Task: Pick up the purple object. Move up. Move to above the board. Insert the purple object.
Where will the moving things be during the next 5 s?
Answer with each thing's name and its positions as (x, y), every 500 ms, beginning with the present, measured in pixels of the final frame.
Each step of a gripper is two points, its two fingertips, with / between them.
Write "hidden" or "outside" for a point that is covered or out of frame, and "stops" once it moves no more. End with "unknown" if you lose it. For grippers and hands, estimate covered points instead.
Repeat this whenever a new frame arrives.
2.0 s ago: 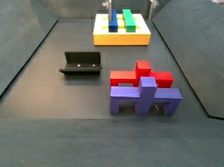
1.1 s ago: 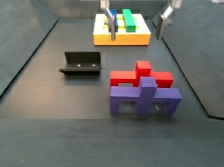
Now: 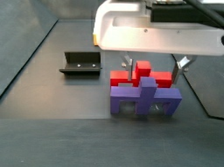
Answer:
purple three-legged block: (146, 96) (146, 96) (146, 96) (148, 95) (153, 94) (153, 96) (155, 97) (160, 83) (181, 30) (165, 4) (144, 0)
gripper: (131, 77)/(171, 80) (135, 83)/(175, 86) (134, 84)/(172, 86) (139, 85)/(163, 85) (144, 84)/(161, 84) (144, 85)/(162, 85) (147, 87)/(164, 86) (152, 68)/(172, 68) outside outside outside

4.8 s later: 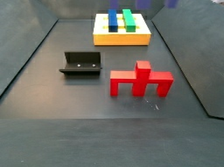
purple three-legged block: (144, 0) hidden hidden hidden (115, 0) (117, 0) (119, 1) (121, 4) (121, 7) stops

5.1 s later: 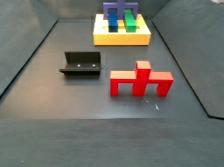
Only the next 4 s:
purple three-legged block: (121, 9) (120, 9) (120, 9) (120, 8) (121, 8) (121, 8) (121, 8) (120, 10) (120, 14)
gripper: outside outside outside outside outside outside outside (115, 1)/(123, 1) (116, 4)/(124, 4)

